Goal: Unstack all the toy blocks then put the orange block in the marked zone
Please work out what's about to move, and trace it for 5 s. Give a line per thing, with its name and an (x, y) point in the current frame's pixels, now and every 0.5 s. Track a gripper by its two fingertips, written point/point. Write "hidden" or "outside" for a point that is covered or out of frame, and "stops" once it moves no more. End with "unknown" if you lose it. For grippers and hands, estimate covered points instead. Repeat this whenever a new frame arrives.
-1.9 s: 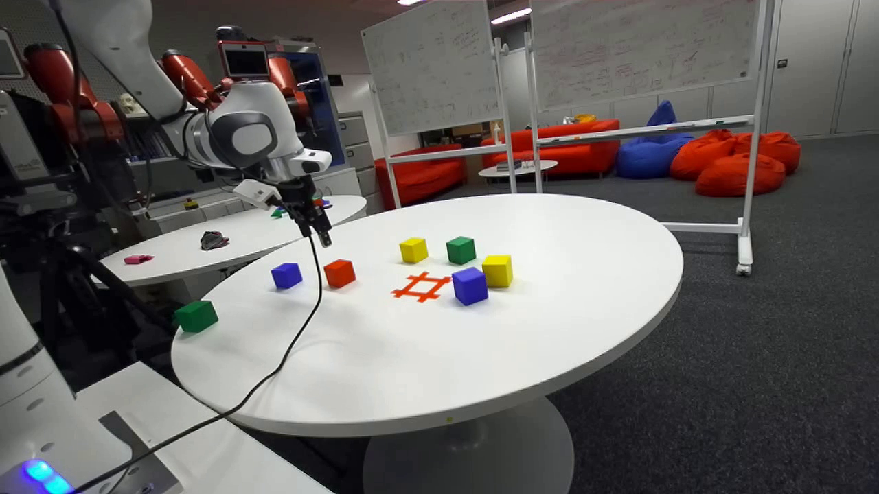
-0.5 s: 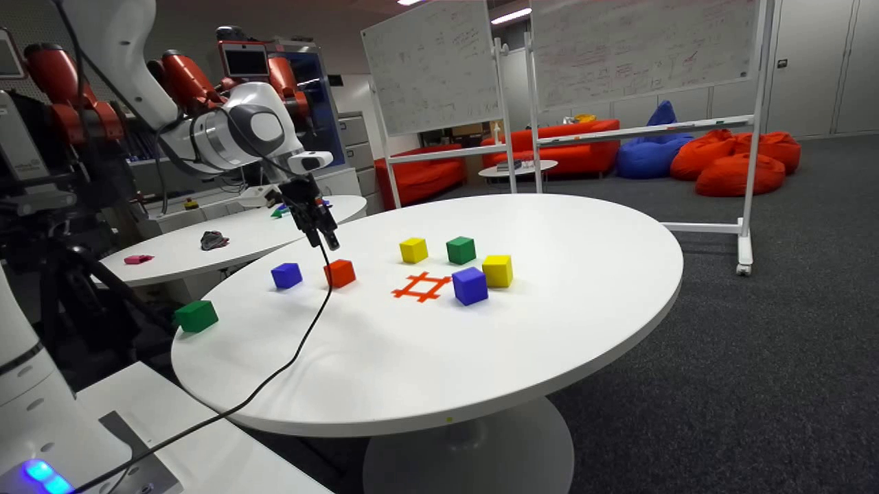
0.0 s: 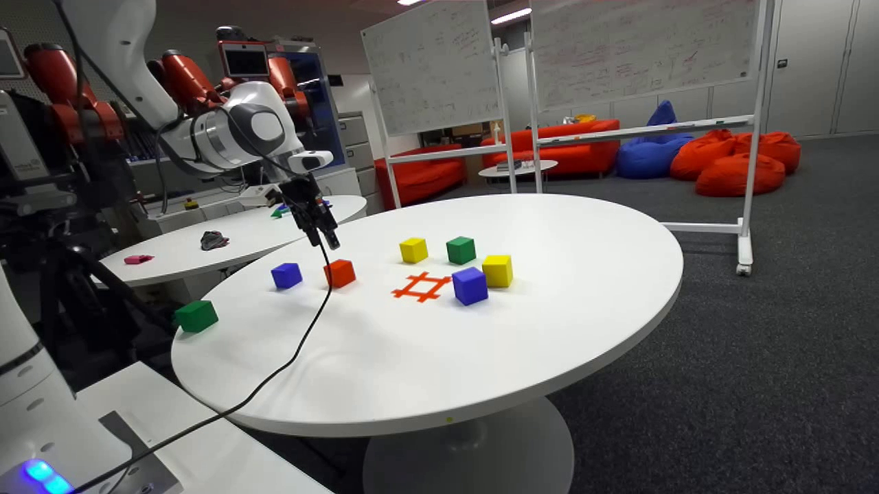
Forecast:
gripper: (337, 247)/(319, 244) (340, 251)/(322, 249) (352, 256)/(332, 254) (352, 256)/(333, 254) (349, 260)/(329, 258) (347, 262)/(327, 261) stops

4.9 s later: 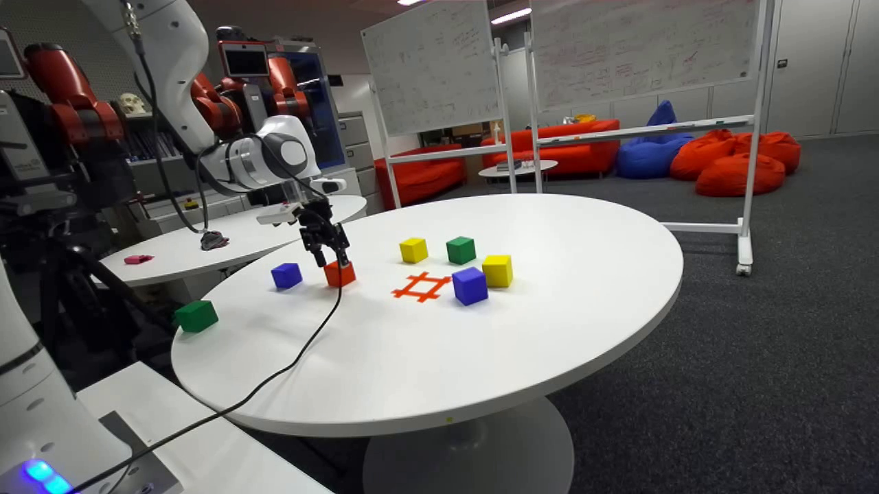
gripper: (346, 266)/(324, 265) (346, 268)/(325, 267) (349, 270)/(328, 269) (350, 270)/(328, 270) (350, 271)/(328, 270) (351, 270)/(329, 270) (348, 274)/(333, 273) (347, 274)/(335, 273) (348, 274)/(335, 273) (358, 274)/(345, 273) (363, 274)/(352, 271)

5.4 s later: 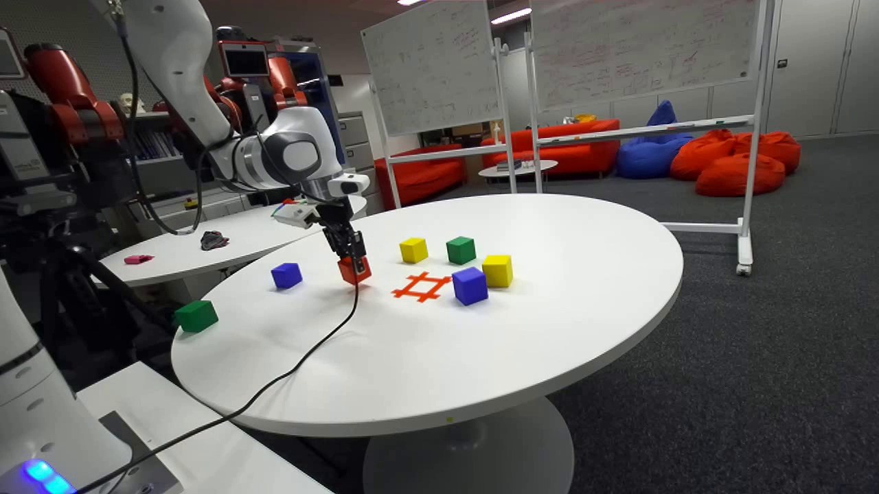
orange block: (354, 269) (353, 268) (348, 268) (343, 268) (347, 266) (359, 263) (379, 258) (393, 254) (397, 252) (401, 254) (413, 258)
gripper: (362, 272)/(351, 268) (361, 271)/(350, 267) (353, 269)/(341, 266) (352, 270)/(339, 267) (353, 270)/(340, 267) (365, 266)/(353, 262) (386, 262)/(376, 255) (401, 261)/(392, 250) (402, 259)/(394, 248) (403, 260)/(394, 250) (425, 265)/(414, 257)

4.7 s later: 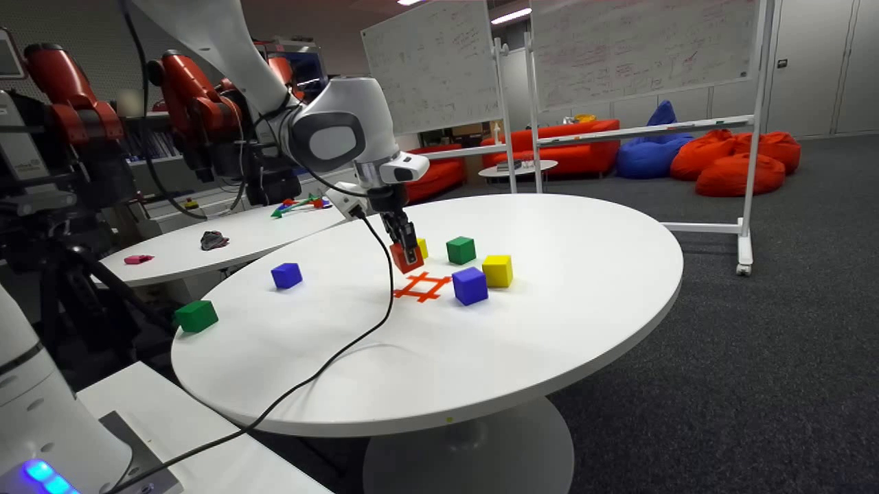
gripper: (412, 262)/(403, 253) (426, 265)/(416, 257) (425, 266)/(414, 259) (421, 275)/(409, 271) (421, 275)/(408, 271) (412, 274)/(396, 275) (411, 270)/(393, 272) (418, 268)/(401, 269) (426, 261)/(410, 261) stops

